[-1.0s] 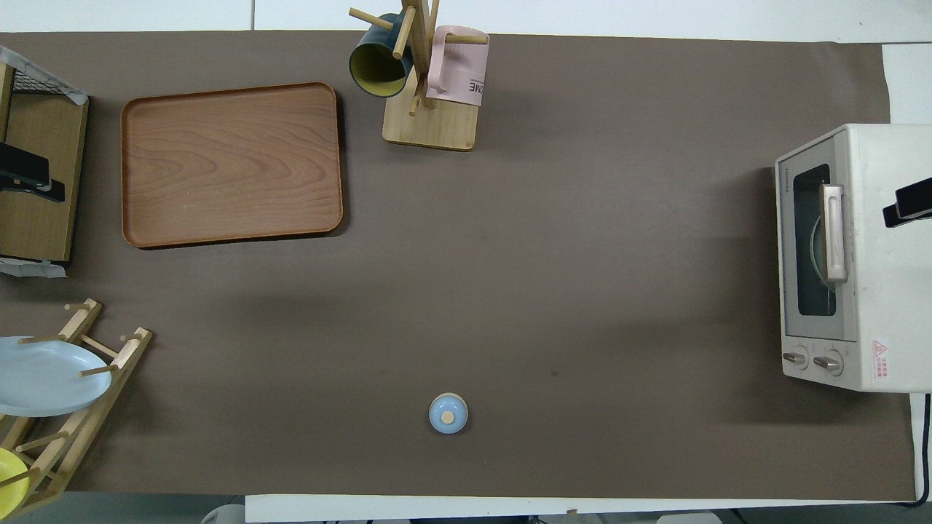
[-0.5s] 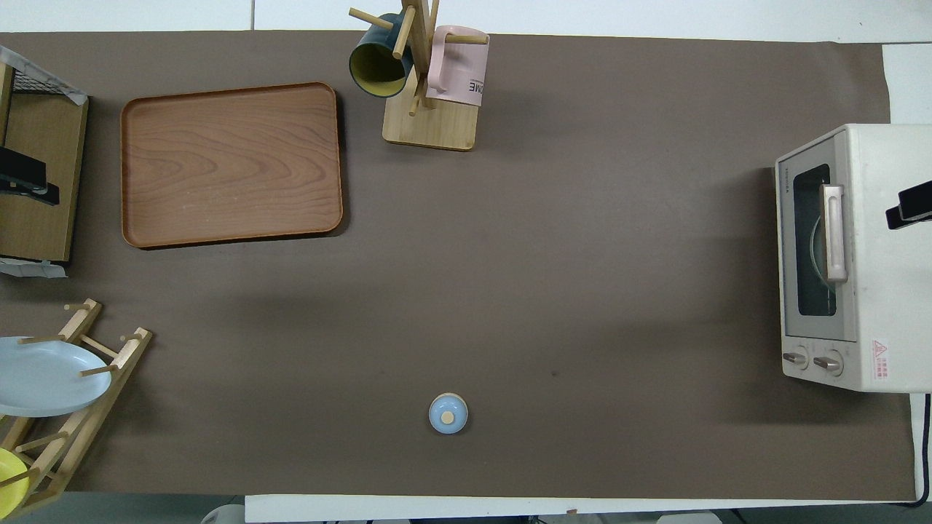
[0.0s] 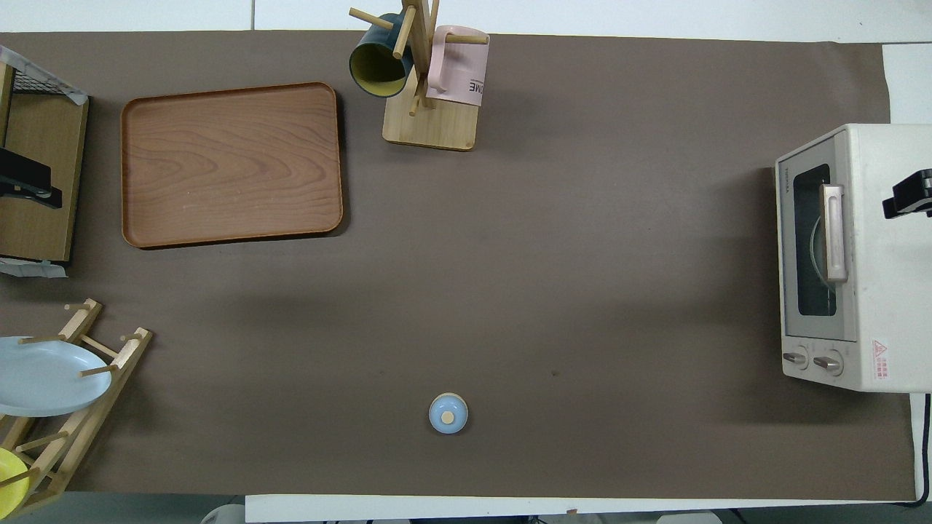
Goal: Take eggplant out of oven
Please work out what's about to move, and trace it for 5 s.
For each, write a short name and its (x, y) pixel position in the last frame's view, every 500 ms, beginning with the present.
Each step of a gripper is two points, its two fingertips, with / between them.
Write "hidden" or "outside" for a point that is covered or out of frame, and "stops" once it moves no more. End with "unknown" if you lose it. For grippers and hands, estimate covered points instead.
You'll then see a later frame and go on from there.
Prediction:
toaster oven door: (815, 237) (815, 237) (801, 238) (753, 246) (736, 249) stops
light green plate: (864, 247) (864, 247) hidden (864, 247) hidden hidden hidden (719, 231) (580, 252) (465, 269) (453, 271)
dark purple eggplant: hidden hidden hidden hidden hidden hidden hidden (712, 245) (568, 264) (450, 278) (438, 279)
robot's left gripper: (48, 198)/outside (45, 199)/outside (44, 199)/outside (44, 199)/outside (44, 199)/outside (44, 199)/outside (44, 199)/outside (44, 199)/outside (44, 199)/outside (46, 199)/outside (180, 220)/(112, 237)
robot's right gripper: (931, 208)/(890, 210) (837, 215)/(836, 215) (819, 217)/(818, 217) (690, 216)/(689, 216) (699, 193)/(670, 193) (764, 244)/(729, 245) (764, 258)/(739, 262) (706, 252)/(705, 252) (511, 259)/(510, 259) (403, 271)/(400, 271) (492, 202)/(464, 196)

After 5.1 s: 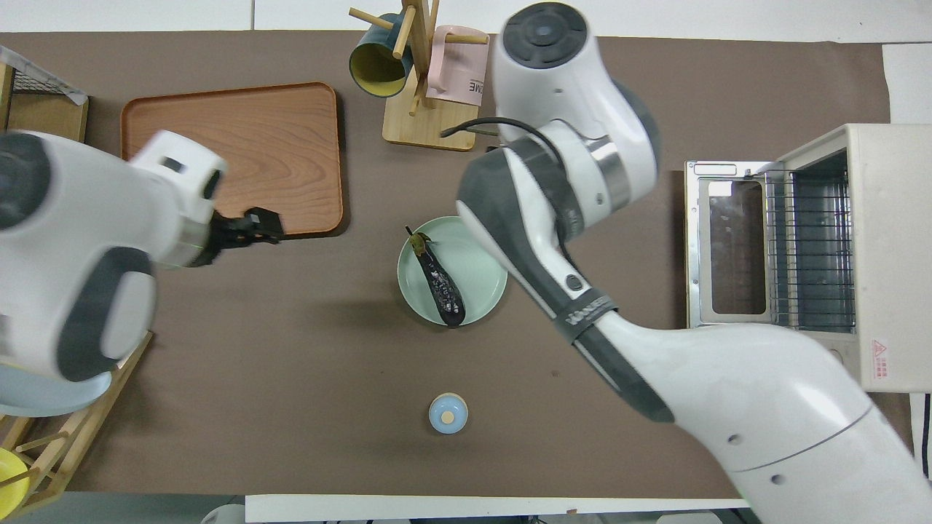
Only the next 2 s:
toaster oven door: (735, 249) (735, 249) (749, 246) (789, 240) (815, 237)
dark purple eggplant: (438, 279) (438, 279) (437, 273) (357, 222) (262, 170)
robot's left gripper: (254, 231)/(191, 250) (460, 294)/(413, 317) (459, 284)/(436, 294) (400, 231)/(377, 240) (245, 172)/(219, 175)
robot's right gripper: (537, 194)/(514, 189) (653, 243)/(651, 243) (685, 246)/(683, 247) (828, 228)/(802, 234) outside/(870, 203)

